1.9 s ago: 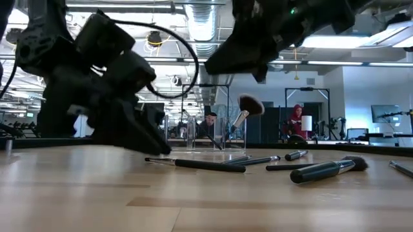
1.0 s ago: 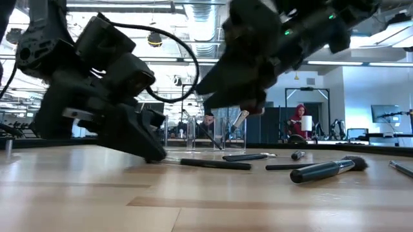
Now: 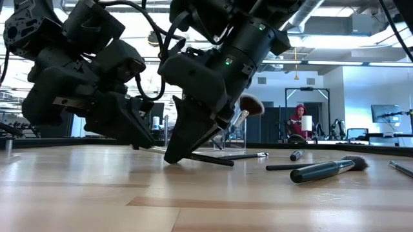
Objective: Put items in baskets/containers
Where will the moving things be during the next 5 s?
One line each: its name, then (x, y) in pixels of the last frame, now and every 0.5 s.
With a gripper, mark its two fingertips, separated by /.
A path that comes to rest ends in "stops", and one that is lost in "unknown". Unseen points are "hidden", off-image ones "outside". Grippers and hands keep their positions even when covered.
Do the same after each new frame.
black-handled makeup brush: (187, 155) (192, 126) hidden (182, 58) (177, 98) (177, 120) (177, 128) stops
robot's left gripper: (151, 145)/(151, 145) (158, 109)/(152, 108) (120, 36)/(112, 32) (121, 44)/(116, 41) (120, 44)/(116, 41) (121, 44)/(116, 41) (119, 47)/(114, 44) (122, 50)/(114, 46) (126, 53)/(118, 48) stops
robot's right gripper: (168, 162)/(171, 162) (168, 159)/(169, 159) (183, 18)/(184, 18) (172, 57)/(173, 57) (169, 89)/(170, 90) (168, 100)/(174, 101) (158, 55)/(165, 60) (251, 14)/(258, 21) (289, 119)/(302, 118) (297, 130)/(311, 129) (297, 100)/(311, 103)

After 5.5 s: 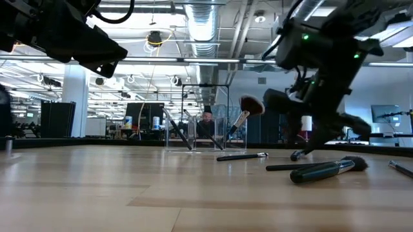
medium thick makeup brush: (297, 155) (296, 155) (305, 155) (284, 65) (245, 80) (214, 96) (215, 114) (205, 128) stops
robot's left gripper: (125, 53)/(118, 48) (121, 62)/(113, 58) (121, 61)/(114, 57) (122, 61)/(114, 57) (122, 59)/(114, 55) (122, 59)/(114, 54) (122, 59)/(114, 54) (122, 59)/(114, 54) (122, 59)/(114, 54) (122, 58)/(115, 53) (120, 64)/(112, 59)
robot's right gripper: (286, 148)/(302, 153) (284, 156)/(295, 159) (281, 156)/(283, 156) (252, 52)/(252, 53) (213, 42)/(213, 42) (200, 70)/(200, 70) (196, 87)/(197, 86) (193, 90)/(197, 89) (206, 39)/(211, 45) (305, 90)/(322, 105) (373, 135)/(404, 138)

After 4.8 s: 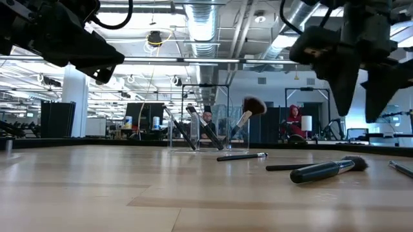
long slim makeup brush: (402, 169) (402, 169) (393, 167) (365, 162) (319, 158) (299, 158) (299, 158) (299, 158) (298, 158) (278, 139) (250, 114)
slender black makeup brush: (306, 167) (306, 167) (306, 167) (306, 167) (300, 167) (296, 167) stops
robot's left gripper: (122, 59)/(115, 53) (115, 78)/(108, 74) stops
robot's right gripper: (343, 117)/(368, 123) (389, 164)/outside (361, 174)/(373, 173) (340, 165)/(341, 164) (273, 143)/(273, 143) (245, 117)/(246, 117) (269, 107)/(277, 107) (277, 150)/(286, 152) (274, 157)/(282, 158) (278, 167)/(279, 167) (240, 74)/(241, 75)

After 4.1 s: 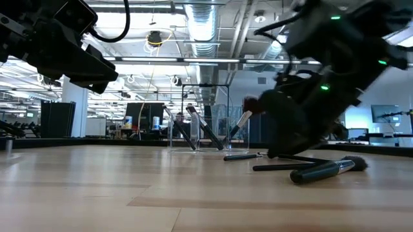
long slim makeup brush: (298, 158) (270, 133) (242, 107) (214, 82) (192, 95) (175, 111) (176, 123) stops
robot's left gripper: (116, 77)/(108, 72) (116, 77)/(108, 72) (116, 75)/(108, 71) (117, 74)/(109, 69) (117, 74)/(109, 69) (117, 74)/(109, 69) (117, 74)/(109, 69) (156, 77)/(152, 73) (220, 115)/(222, 115) (232, 142)/(234, 142) (234, 143)/(240, 144)
robot's right gripper: (270, 163)/(279, 163) (276, 163)/(277, 163) (231, 37)/(231, 38) (203, 65)/(203, 65) (172, 74)/(172, 74) (163, 97)/(165, 97) (162, 78)/(168, 79) (229, 38)/(233, 41) (294, 78)/(296, 78) (281, 128)/(285, 127) (267, 160)/(268, 159)

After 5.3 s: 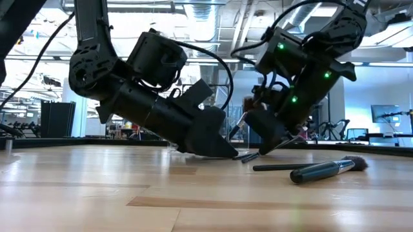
small eyeshadow brush: (252, 157) (251, 158) (250, 158) (250, 158) (250, 158) (250, 158) (250, 158) (250, 158) (246, 161) (242, 163) (240, 164)
thin fine-tipped makeup brush: (246, 156) (246, 156) (245, 157) (239, 156) (214, 155) (213, 155) (213, 155) (212, 155) (210, 155) (207, 155) (204, 145)
robot's left gripper: (230, 154)/(236, 156) (231, 125)/(237, 124) (239, 154)/(245, 155) (232, 162)/(237, 165) (198, 159)/(201, 161) (189, 167)/(193, 168) (190, 165)/(191, 165) (196, 157)/(202, 158) (195, 169)/(201, 171) (195, 171)/(196, 171) (200, 145)/(200, 145)
robot's right gripper: (261, 157)/(261, 157) (258, 160)/(258, 160) (255, 160)/(255, 160) (255, 160)/(255, 160) (255, 160)/(255, 160) (255, 160)/(255, 160) (255, 160)/(255, 160) (254, 159)/(254, 159) (253, 158)/(253, 158) (243, 119)/(244, 119) (216, 129)/(220, 129)

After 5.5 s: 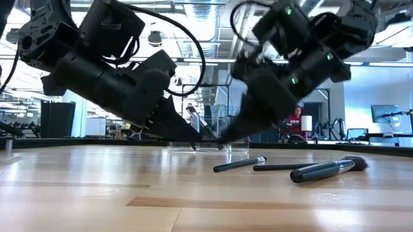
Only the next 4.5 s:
thin fine-tipped makeup brush: (200, 140) (201, 140) (201, 140) (205, 108) (208, 76) (225, 86) (241, 102) (236, 105) (229, 121) (229, 121)
robot's left gripper: (200, 139)/(200, 139) (200, 138)/(200, 138) (200, 140)/(200, 140) (201, 131)/(204, 130) (185, 60)/(187, 57) (151, 69)/(152, 65) (149, 72)/(151, 68) (150, 71)/(151, 67) (156, 72)/(157, 65) (223, 110)/(228, 106)
robot's right gripper: (218, 142)/(219, 143) (212, 144)/(214, 145) (214, 146)/(214, 146) (221, 142)/(221, 142) (224, 73)/(224, 73) (239, 70)/(239, 70) (250, 93)/(250, 93) (241, 98)/(237, 95) (227, 72)/(225, 67) (276, 57)/(275, 55)

